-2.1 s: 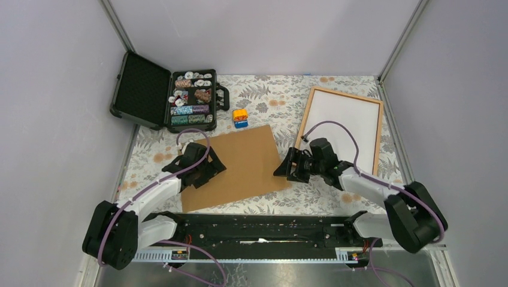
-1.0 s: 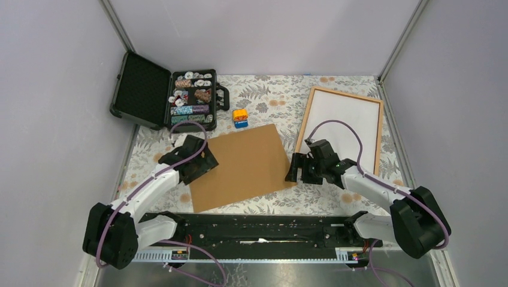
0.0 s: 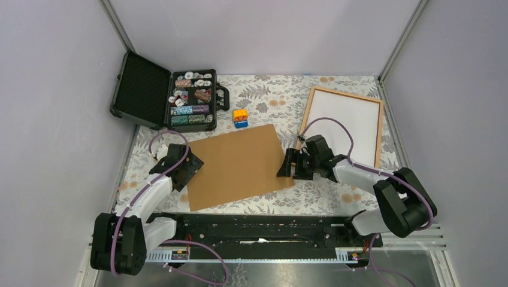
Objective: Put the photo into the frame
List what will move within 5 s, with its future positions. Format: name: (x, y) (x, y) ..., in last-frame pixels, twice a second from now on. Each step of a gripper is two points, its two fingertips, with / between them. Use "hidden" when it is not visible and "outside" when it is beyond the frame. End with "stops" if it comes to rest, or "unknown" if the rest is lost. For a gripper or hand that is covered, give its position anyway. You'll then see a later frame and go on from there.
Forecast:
brown backing board: (237, 165) (239, 161) (254, 162) (259, 162) (261, 162) (260, 155) (266, 144) (279, 136) (287, 136) stops
orange and blue toy block: (240, 118) (240, 118) (240, 118) (240, 118) (240, 118) (239, 114) (237, 109) stops
robot's left gripper: (186, 182)/(200, 166) (189, 179)/(202, 162) (205, 176)/(219, 161) (211, 178)/(224, 163) (213, 178)/(227, 163) (216, 180)/(229, 166) (213, 173)/(227, 161) (228, 158)/(244, 155) (275, 169)/(299, 183) (276, 165)/(292, 176) (272, 160)/(277, 163)
robot's right gripper: (277, 175)/(291, 177) (279, 166)/(293, 170) (294, 173)/(311, 176) (304, 168)/(323, 175) (302, 174)/(313, 184) (299, 168)/(301, 170) (305, 148)/(305, 148) (313, 139)/(313, 139) (321, 138)/(321, 138) stops

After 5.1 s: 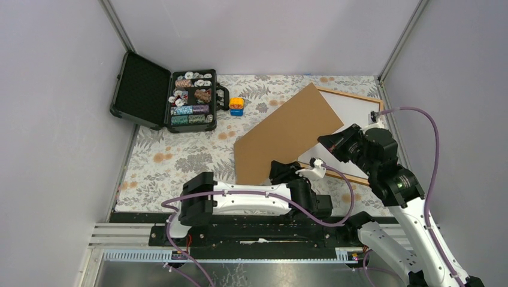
brown backing board: (286, 138) (277, 128) (266, 122) (249, 130) (237, 146) (236, 154) (236, 160) (233, 161) (236, 153) (260, 136) (292, 136)
wooden picture frame: (339, 135) (339, 135) (339, 135) (339, 135) (339, 135) (339, 135) (337, 135) (325, 138) (321, 139) stops
robot's left gripper: (273, 160)/(275, 162) (270, 159)/(270, 159) (254, 145)/(254, 145) (240, 137)/(240, 137) (230, 136)/(230, 136) (232, 144)/(232, 144) (230, 148)/(230, 148) (225, 147)/(225, 147) (222, 141)/(222, 141) (241, 123)/(241, 123) (274, 124)/(274, 124)
robot's right gripper: (320, 138)/(320, 138) (315, 126)/(327, 131) (328, 119)/(345, 121) (310, 138)/(327, 143) (300, 143)/(312, 148) (294, 144)/(301, 147) (294, 149)/(296, 149) (284, 158)/(286, 159) (277, 140)/(294, 141) (320, 127)/(341, 130) (333, 132)/(359, 136)

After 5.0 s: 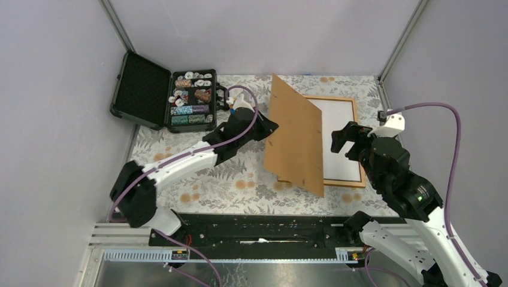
brown backing board: (294, 136) (308, 136) (318, 134) (321, 133) stops
robot's left gripper: (276, 124)/(276, 124) (290, 126)/(290, 126) (298, 122)/(298, 122) (299, 122)/(299, 122) (298, 125)/(298, 125) (300, 126)/(300, 126) (301, 128)/(301, 128) (301, 127)/(301, 127) (297, 123)/(297, 123) (300, 124)/(300, 124) (301, 125)/(301, 125)
robot's right gripper: (333, 132)/(359, 136) (332, 134)/(357, 138) (331, 135)/(357, 138) (330, 136)/(356, 139) (330, 137)/(356, 140) (329, 138)/(355, 141) (329, 139)/(354, 142) (327, 140)/(352, 143) stops

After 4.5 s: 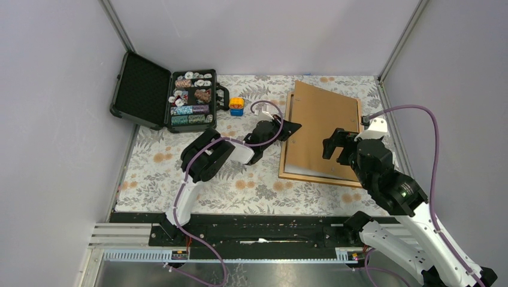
robot's left gripper: (300, 124)/(300, 124) (301, 125)/(301, 125) (300, 126)/(300, 126) (302, 128)/(305, 126) (294, 134)/(311, 129) (287, 135)/(307, 135) (273, 136)/(289, 136) (270, 162)/(281, 161) (280, 162)/(285, 162) stops
robot's right gripper: (324, 140)/(349, 143) (324, 140)/(349, 143) (324, 141)/(349, 143) (324, 141)/(349, 144) (323, 140)/(347, 143) (321, 141)/(345, 144) (314, 145)/(338, 148) (301, 153)/(315, 156) (293, 149)/(299, 151) (289, 149)/(293, 150) (289, 148)/(293, 150)

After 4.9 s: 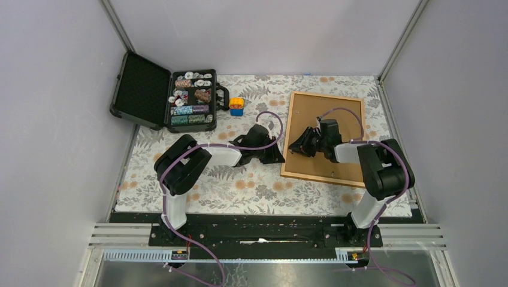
brown backing board: (325, 138) (325, 138) (325, 137) (325, 136) (325, 136) (325, 135) (326, 136) (320, 135) (310, 134) (311, 134) (316, 137)
wooden picture frame: (325, 138) (325, 138) (325, 137) (325, 136) (325, 136) (325, 135) (326, 136) (320, 135) (310, 134) (311, 134) (316, 137)
robot's left gripper: (283, 161)/(285, 160) (284, 160)/(285, 160) (284, 160)/(285, 160) (283, 158)/(285, 158) (265, 167)/(278, 166) (253, 163)/(266, 164) (245, 167)/(260, 169) (243, 167)/(258, 170) (240, 167)/(256, 169) (247, 173)/(264, 170) (260, 165)/(271, 161)
robot's right gripper: (289, 147)/(292, 150) (290, 151)/(294, 153) (286, 147)/(290, 150) (289, 143)/(296, 149) (293, 165)/(310, 163) (292, 176)/(305, 168) (297, 176)/(304, 171) (271, 152)/(277, 150) (255, 147)/(271, 146) (288, 169)/(302, 168) (291, 180)/(300, 179)

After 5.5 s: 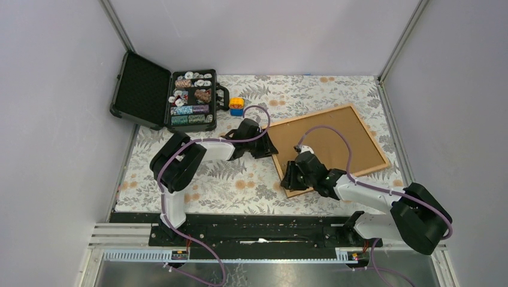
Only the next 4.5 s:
robot's left gripper: (271, 154)/(278, 152) (271, 154)/(277, 152) (272, 154)/(276, 152) (272, 154)/(275, 152) (272, 153)/(275, 152) (272, 153)/(275, 152) (271, 153)/(275, 152) (251, 149)/(264, 144) (225, 153)/(239, 147) (218, 157)/(234, 151)
robot's right gripper: (281, 184)/(287, 184) (268, 169)/(281, 168) (278, 167)/(293, 169) (277, 164)/(290, 165) (275, 165)/(285, 164) (272, 168)/(281, 168) (270, 167)/(280, 168) (279, 184)/(292, 175) (288, 194)/(295, 181) (289, 196)/(294, 184)

